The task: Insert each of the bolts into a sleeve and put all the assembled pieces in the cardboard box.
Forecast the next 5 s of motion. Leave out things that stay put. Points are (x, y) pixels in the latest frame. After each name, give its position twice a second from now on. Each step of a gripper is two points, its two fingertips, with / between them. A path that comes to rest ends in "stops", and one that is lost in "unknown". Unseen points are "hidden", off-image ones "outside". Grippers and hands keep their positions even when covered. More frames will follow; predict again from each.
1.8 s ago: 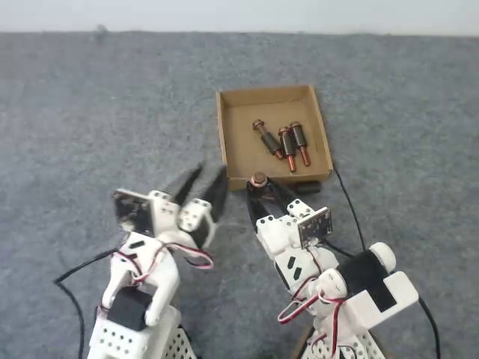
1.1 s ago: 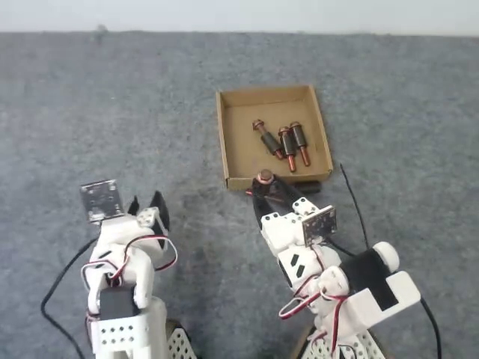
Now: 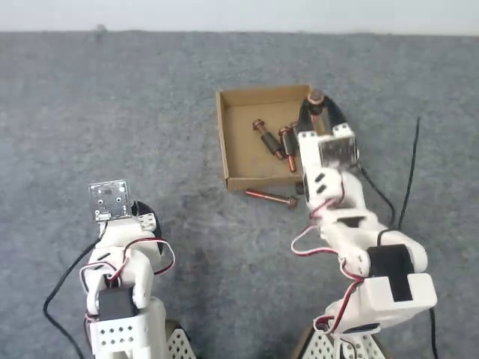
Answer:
bolt with sleeve: (317, 111) (314, 122) (311, 132) hidden (308, 141) (308, 141) (308, 141) (308, 141) (308, 141) (307, 139) (306, 133)
right gripper: (306, 101)/(326, 97) (305, 115)/(322, 111) (303, 129)/(319, 126) (301, 136)/(318, 133) (305, 143)/(324, 139) (317, 177)/(336, 173) (323, 210)/(341, 206) (312, 208)/(329, 203) (307, 190)/(326, 185) (310, 183)/(329, 178) (309, 187)/(328, 179)

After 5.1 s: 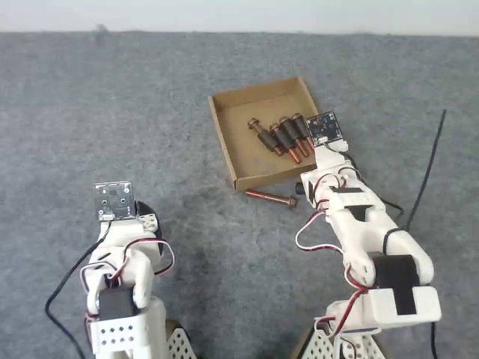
copper bolt: (272, 197) (271, 201) (270, 202) (269, 203) (267, 206) (266, 213) (266, 212) (264, 212) stops
black sleeve: (308, 187) (308, 197) hidden hidden hidden hidden hidden hidden hidden hidden hidden
left gripper: (132, 203)/(138, 201) (132, 203)/(138, 201) (132, 203)/(138, 201) (132, 203)/(138, 201) (132, 203)/(138, 201) (132, 203)/(138, 201) (132, 203)/(138, 201) (132, 203)/(138, 201) (132, 203)/(138, 201) (132, 203)/(138, 201) (140, 188)/(147, 187)
right gripper: (308, 187)/(328, 179) (305, 199)/(324, 193) (298, 209)/(317, 202) (291, 212)/(310, 203) (289, 210)/(307, 201) (289, 215)/(306, 207) (289, 214)/(303, 207) (290, 213)/(303, 206) (321, 204)/(335, 201) (374, 202)/(388, 204) (392, 212)/(406, 217)

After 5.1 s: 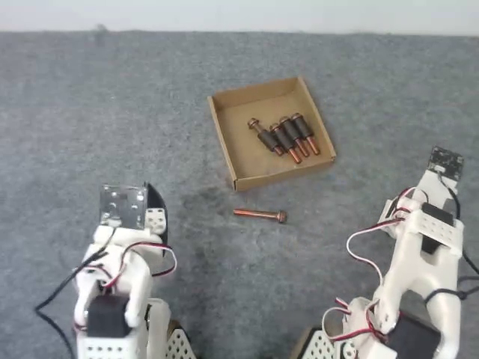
left gripper: (143, 183)/(149, 183) (189, 190)/(194, 198) (235, 198)/(238, 213) (256, 200)/(259, 218) (261, 200)/(265, 218) (266, 204)/(269, 221) (269, 208)/(271, 221) (265, 202)/(267, 210) (243, 198)/(247, 205) (186, 182)/(193, 184) (140, 186)/(149, 185)
right gripper: (396, 215)/(409, 220) (396, 215)/(409, 220) (395, 215)/(409, 220) (393, 216)/(407, 220) (391, 217)/(404, 221) (390, 218)/(403, 221) (390, 218)/(403, 221) (390, 218)/(403, 221) (390, 218)/(403, 221) (390, 218)/(403, 221) (390, 203)/(404, 206)

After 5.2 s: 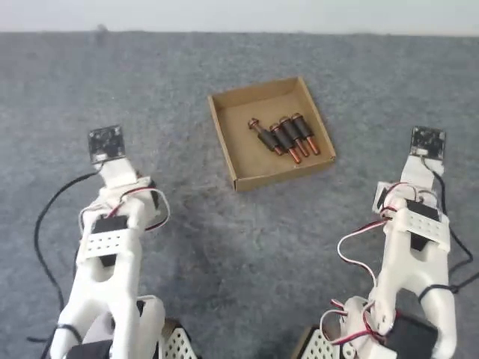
copper bolt: hidden hidden hidden hidden hidden hidden hidden (141, 158) (188, 149) (220, 142) (232, 145)
black sleeve: hidden hidden (387, 111) (337, 105) (289, 139) (270, 162) (258, 182) (253, 189) (247, 194) stops
left gripper: (130, 197)/(138, 195) (129, 207)/(138, 206) (130, 208)/(138, 206) (130, 209)/(138, 207) (130, 209)/(138, 207) (130, 209)/(138, 207) (130, 209)/(138, 207) (135, 162)/(145, 161) (183, 147)/(195, 146) (214, 140)/(228, 141) (226, 141)/(240, 143)
right gripper: (391, 193)/(405, 195) (394, 143)/(408, 144) (379, 111)/(394, 111) (328, 104)/(345, 105) (281, 139)/(298, 135) (262, 162)/(279, 157) (251, 182)/(266, 176) (244, 189)/(261, 183) (239, 194)/(255, 187) stops

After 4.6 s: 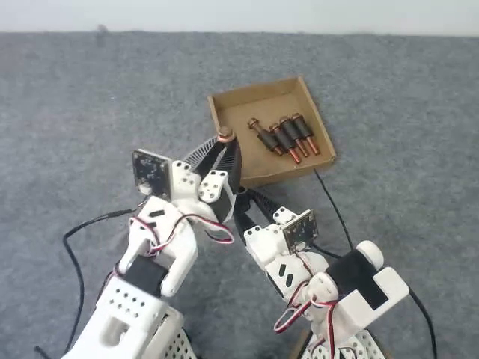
copper bolt: (225, 141) (234, 146) (236, 150) (233, 154) (233, 157) (236, 157) (239, 164) (242, 178) (247, 182) (251, 181) (253, 182)
black sleeve: (242, 197) (245, 195) (246, 194) (246, 194) (246, 194) (245, 194) (246, 194) (248, 193) (251, 192) (254, 191) (255, 190)
left gripper: (219, 138)/(234, 140) (228, 142)/(242, 144) (230, 146)/(243, 149) (227, 151)/(241, 154) (227, 154)/(240, 157) (230, 154)/(243, 156) (233, 162)/(245, 164) (236, 176)/(249, 179) (240, 180)/(254, 184) (245, 180)/(261, 185) (243, 180)/(261, 185)
right gripper: (234, 197)/(250, 191) (237, 194)/(253, 188) (239, 193)/(254, 187) (239, 194)/(254, 187) (239, 194)/(254, 188) (238, 194)/(254, 188) (238, 194)/(254, 188) (241, 193)/(257, 187) (243, 191)/(260, 186) (246, 190)/(262, 185) (247, 188)/(264, 183)

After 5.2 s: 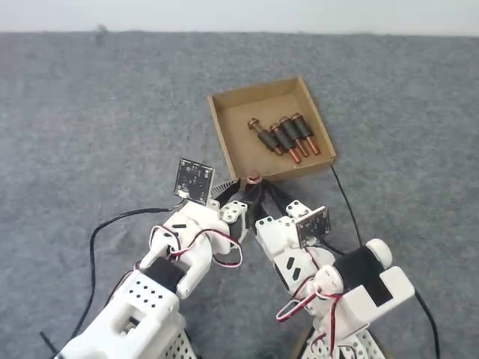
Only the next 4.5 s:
copper bolt: (254, 182) (257, 182) (258, 181) (258, 180) (262, 178) (270, 175) (286, 156) (296, 123) (296, 116) hidden
black sleeve: (255, 190) (257, 189) (258, 189) (258, 188) (262, 187) (269, 184) (285, 163) (295, 123) (295, 114) hidden
left gripper: (240, 179)/(260, 185) (248, 183)/(266, 188) (237, 180)/(258, 186) (193, 168)/(215, 169) (159, 179)/(176, 176) (145, 207)/(153, 205) (143, 216)/(149, 214) (145, 220)/(152, 218) (146, 224)/(153, 222) (147, 225)/(153, 224)
right gripper: (248, 188)/(264, 182) (249, 186)/(266, 180) (250, 185)/(267, 179) (250, 185)/(267, 179) (254, 183)/(271, 177) (261, 179)/(279, 175) (277, 157)/(296, 154) (286, 118)/(304, 114) (287, 111)/(303, 106) (290, 119)/(305, 114)

